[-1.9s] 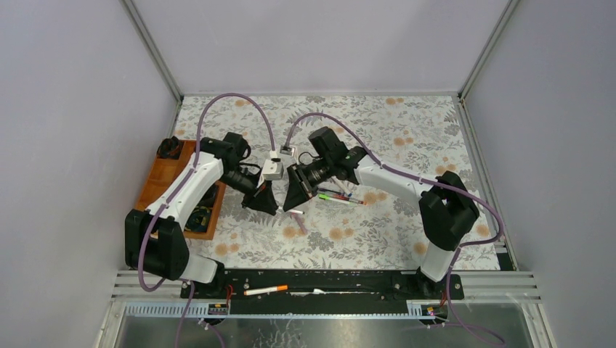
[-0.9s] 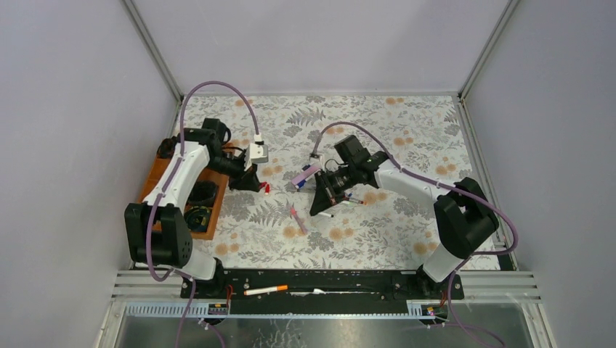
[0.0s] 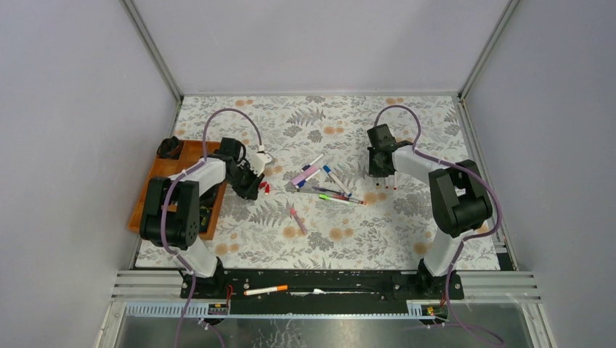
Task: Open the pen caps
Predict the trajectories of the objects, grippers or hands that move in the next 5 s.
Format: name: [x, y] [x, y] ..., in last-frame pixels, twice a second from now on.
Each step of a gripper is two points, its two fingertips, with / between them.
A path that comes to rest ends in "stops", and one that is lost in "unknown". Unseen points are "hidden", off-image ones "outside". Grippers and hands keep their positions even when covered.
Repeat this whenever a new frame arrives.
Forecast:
pink highlighter pen: [298, 220] [298, 220] [298, 220] [298, 220] [298, 220] [302, 220] [301, 207] [294, 213] [294, 214] [297, 211] [300, 208]
robot's left gripper: [254, 195]/[256, 197] [251, 185]/[262, 197] [250, 156]/[264, 173] [254, 161]/[267, 178] [248, 162]/[261, 177] [253, 178]/[261, 194] [272, 202]/[271, 223] [281, 199]/[278, 220] [283, 206]/[281, 218] [283, 213]/[283, 213] [284, 212]/[284, 213]
robot's right gripper: [376, 175]/[376, 175] [375, 175]/[381, 175] [361, 164]/[371, 163] [311, 214]/[324, 206] [295, 224]/[305, 217] [306, 221]/[306, 221] [300, 213]/[300, 213] [294, 216]/[294, 216] [292, 215]/[292, 215] stops

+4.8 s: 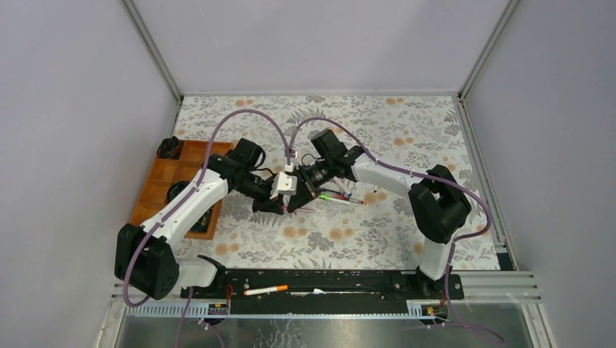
pink highlighter pen: [299, 210] [303, 205] [326, 198] [369, 178] [381, 176] [382, 178] [382, 178] hidden hidden [382, 178] [382, 178]
pink pen cap: hidden [276, 191] hidden hidden hidden [257, 200] stops
robot's left gripper: [284, 211]/[284, 212] [283, 204]/[283, 205] [256, 189]/[256, 190] [253, 198]/[254, 198] [250, 190]/[257, 200] [251, 161]/[263, 176] [251, 153]/[265, 170] [252, 156]/[267, 172] [252, 157]/[266, 173] [252, 159]/[266, 176] [256, 164]/[267, 181]
robot's right gripper: [288, 211]/[290, 210] [292, 206]/[292, 206] [318, 209]/[318, 209] [366, 170]/[366, 170] [381, 170]/[381, 170] [379, 172]/[384, 172] [368, 163]/[379, 163] [330, 194]/[341, 190] [331, 198]/[339, 195] [332, 202]/[340, 199] [325, 209]/[329, 206]

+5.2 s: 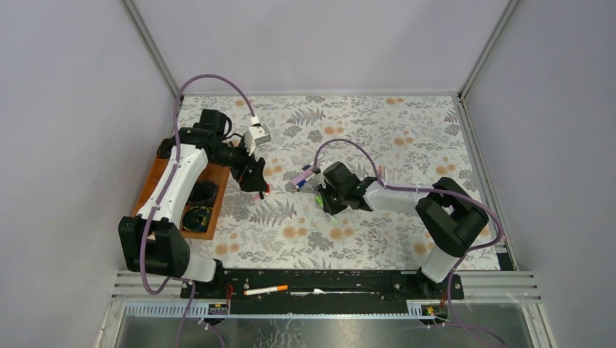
white marker with green tip: [326, 209] [310, 217] [295, 219] [296, 217] [306, 213] [334, 203] [356, 186] [369, 179] stops
green pen cap: [319, 200] [302, 210] [286, 212] [285, 212] [286, 211] hidden hidden hidden [251, 195] stops
robot's left gripper: [259, 170]/[268, 188] [275, 194]/[273, 217] [286, 203]/[281, 224] [284, 215]/[284, 216] [285, 212]/[284, 215] [255, 186]/[255, 188] [250, 189]/[251, 190] [248, 188]/[255, 197] [247, 173]/[259, 188] [249, 155]/[263, 173] [252, 152]/[266, 169]
robot's right gripper: [326, 209]/[326, 209] [308, 218]/[308, 218] [292, 216]/[292, 216] [289, 215]/[292, 214] [292, 220]/[292, 220] [323, 213]/[323, 213] [358, 177]/[359, 177] [368, 175]/[369, 175] [369, 176]/[373, 176] [370, 172]/[377, 172] [318, 189]/[329, 182]

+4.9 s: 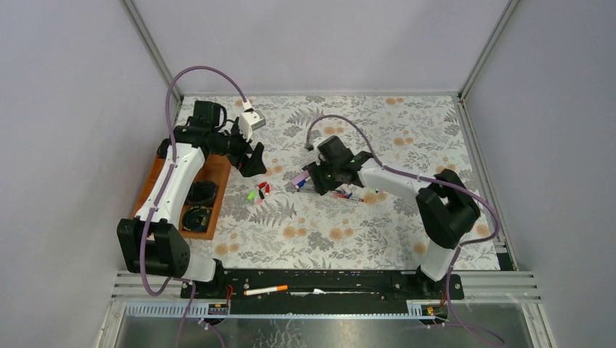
slim grey pen: [312, 191] [312, 192] [309, 195] [302, 203] [299, 208] [297, 214] [293, 215] [293, 212] [297, 211] [312, 211] [347, 190]
robot's left gripper: [252, 152]/[266, 169] [251, 153]/[264, 170] [245, 146]/[260, 163] [246, 148]/[260, 165] [251, 165]/[260, 184] [263, 192]/[263, 214] [278, 200]/[274, 221] [278, 215]/[278, 215] [279, 214]/[279, 215] [258, 194]/[258, 195] [259, 201]/[259, 201]
robot's right gripper: [317, 190]/[328, 183] [298, 193]/[307, 185] [300, 196]/[307, 190] [294, 204]/[297, 200] [296, 207]/[296, 207] [295, 213]/[295, 213] [287, 213]/[287, 213] [288, 210]/[288, 209] [285, 218]/[286, 218] [304, 215]/[304, 215] [340, 187]/[340, 187]

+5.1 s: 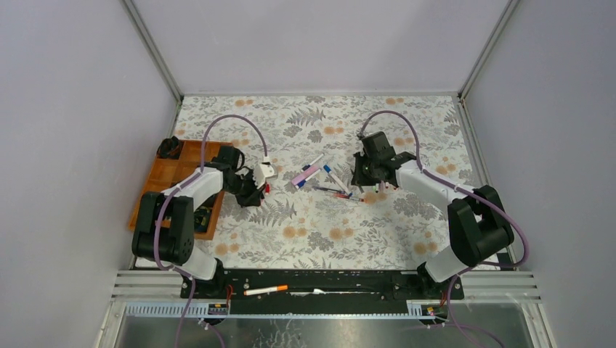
white marker with green tip: hidden [354, 181] [354, 181] [354, 181] [353, 182] [354, 181] [360, 186] [370, 190] [374, 190] hidden hidden
slim grey pen: [359, 182] [375, 180] [380, 181] [382, 182] [382, 182] [382, 182] [382, 182] [382, 182] [382, 182] hidden hidden
red pen with orange end: [348, 197] [348, 197] [348, 197] [348, 197] [348, 197] [348, 197] [348, 197] [348, 197] [349, 198] [346, 203] [337, 214]
robot's left gripper: [260, 203]/[260, 203] [259, 196]/[262, 201] [260, 178]/[268, 192] [261, 166]/[271, 181] stops
robot's right gripper: [354, 182]/[354, 182] [374, 178]/[374, 178] [374, 175]/[377, 176] [374, 175]/[378, 175] [348, 166]/[351, 166] [343, 174]/[348, 173] [352, 176]/[358, 176] [358, 177]/[365, 176] [345, 196]/[360, 193] [340, 204]/[353, 201] [331, 213]/[335, 211]

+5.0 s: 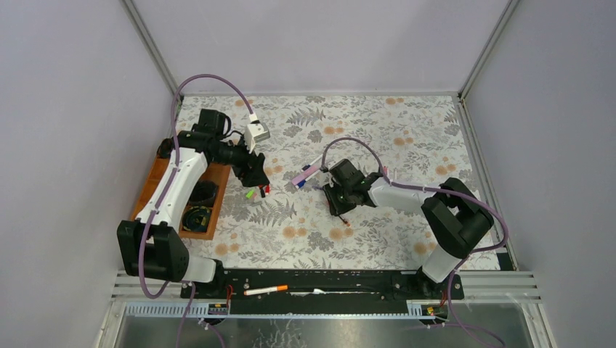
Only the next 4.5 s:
red pen with orange end: [338, 213] [326, 217] [312, 218] [303, 217] [305, 216] [306, 215] [314, 217] [323, 218] [349, 193] [365, 182]
robot's left gripper: [261, 166]/[269, 182] [265, 173]/[269, 190] [270, 193]/[271, 211] [286, 201]/[284, 217] [285, 217]/[284, 218] [285, 215]/[284, 216] [275, 207]/[275, 208] [265, 195]/[265, 196] [270, 209]/[270, 211] [265, 200]/[266, 208]
robot's right gripper: [331, 213]/[337, 210] [326, 218]/[326, 218] [310, 217]/[310, 217] [299, 215]/[299, 215] [299, 215]/[300, 214] [295, 217]/[297, 217] [302, 219]/[302, 219] [316, 219]/[316, 219] [353, 178]/[353, 178] [364, 178]/[364, 178]

